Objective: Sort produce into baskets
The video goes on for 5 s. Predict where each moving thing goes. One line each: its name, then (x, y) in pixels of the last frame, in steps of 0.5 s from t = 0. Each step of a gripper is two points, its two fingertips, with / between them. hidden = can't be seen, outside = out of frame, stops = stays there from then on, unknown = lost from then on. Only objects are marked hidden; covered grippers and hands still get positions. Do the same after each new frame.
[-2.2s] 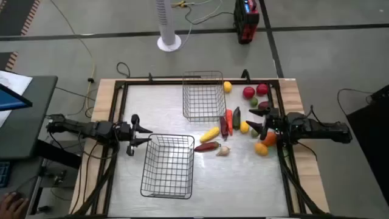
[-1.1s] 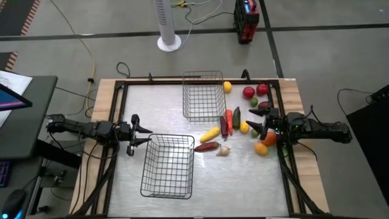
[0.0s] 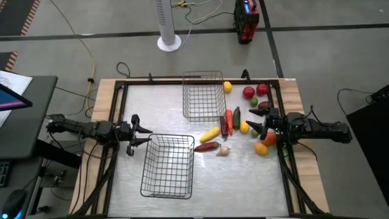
robot's left gripper: (153, 133)/(152, 139) (152, 125)/(152, 130) (150, 124)/(149, 130) (145, 124)/(144, 130) (145, 130)/(144, 136) (149, 118)/(149, 122) (157, 117)/(158, 122) (177, 120)/(178, 125) (198, 123)/(199, 128) (216, 125)/(216, 131) (223, 133)/(223, 139)
robot's right gripper: (246, 121)/(249, 110) (246, 121)/(249, 110) (246, 121)/(249, 110) (246, 120)/(249, 110) (254, 108)/(256, 100) (253, 103)/(257, 95) (231, 112)/(235, 104) (223, 117)/(228, 107) (227, 118)/(232, 108) (236, 114)/(242, 104) (243, 114)/(248, 104)

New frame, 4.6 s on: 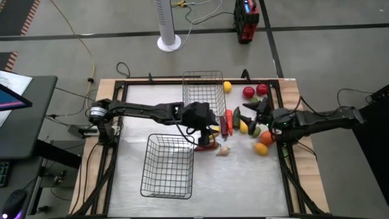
robot's left gripper: (219, 126)/(219, 131) (222, 136)/(222, 142) (225, 145)/(225, 151) (229, 144)/(229, 156) (226, 148)/(227, 159) (223, 148)/(222, 160) (212, 149)/(210, 161) (214, 148)/(206, 156) (218, 155)/(206, 157) stops

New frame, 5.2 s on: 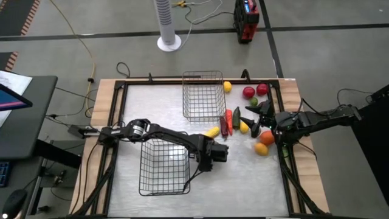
robot's left gripper: (214, 157)/(207, 157) (223, 153)/(216, 154) (218, 113)/(213, 119) (202, 87)/(203, 94) (206, 99)/(207, 111) (212, 135)/(211, 146) (209, 138)/(209, 147) (211, 142)/(211, 152) (212, 141)/(211, 149) (218, 144)/(217, 149) (221, 106)/(220, 111)

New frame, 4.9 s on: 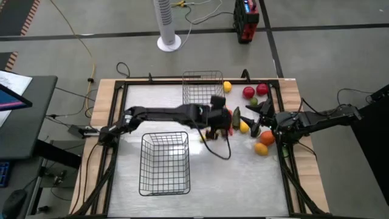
dark red chili pepper: hidden (201, 100) (204, 109) (204, 108) (204, 108) (204, 105) (202, 108) hidden hidden hidden hidden
robot's left gripper: (223, 112)/(222, 117) (210, 93)/(210, 100) (215, 108)/(214, 119) (219, 129)/(218, 139) (215, 127)/(216, 138) (213, 129)/(213, 139) (215, 130)/(214, 140) (214, 128)/(213, 138) (214, 115)/(213, 126) (206, 113)/(203, 121) (205, 110)/(202, 117)

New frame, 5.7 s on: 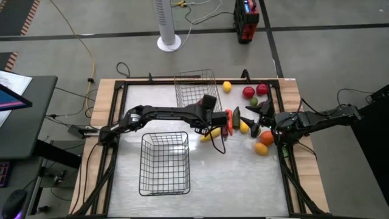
yellow corn cob: (210, 135) (210, 135) (210, 134) (208, 133) (208, 134) (208, 138) (207, 137) (206, 136) (207, 135) (213, 110) hidden
robot's left gripper: (208, 107)/(206, 115) (215, 131)/(212, 139) (213, 137)/(213, 145) (210, 132)/(211, 140) (209, 134)/(210, 140) (211, 140)/(211, 147) (208, 132)/(209, 139) (206, 135)/(207, 142) (209, 137)/(209, 141) (210, 101)/(211, 107) (198, 93)/(200, 100)

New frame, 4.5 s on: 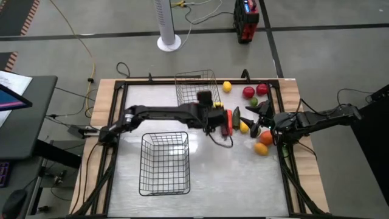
yellow corn cob: (213, 110) hidden hidden (193, 93) stops
green cucumber: (236, 119) (236, 119) (236, 119) (236, 119) (237, 118) (239, 118) (241, 125) hidden hidden hidden hidden
robot's left gripper: (210, 103)/(211, 109) (199, 93)/(201, 100) (200, 94)/(202, 105) (193, 111)/(195, 122) (180, 108)/(185, 120) (176, 109)/(181, 121) stops
robot's right gripper: (240, 117)/(246, 108) (236, 120)/(242, 110) (235, 120)/(242, 112) (233, 135)/(237, 125) (233, 134)/(236, 127) (235, 129)/(236, 127) (234, 129)/(234, 129) (229, 118)/(229, 118) (224, 112)/(224, 110) (234, 128)/(238, 118) (233, 136)/(235, 126)

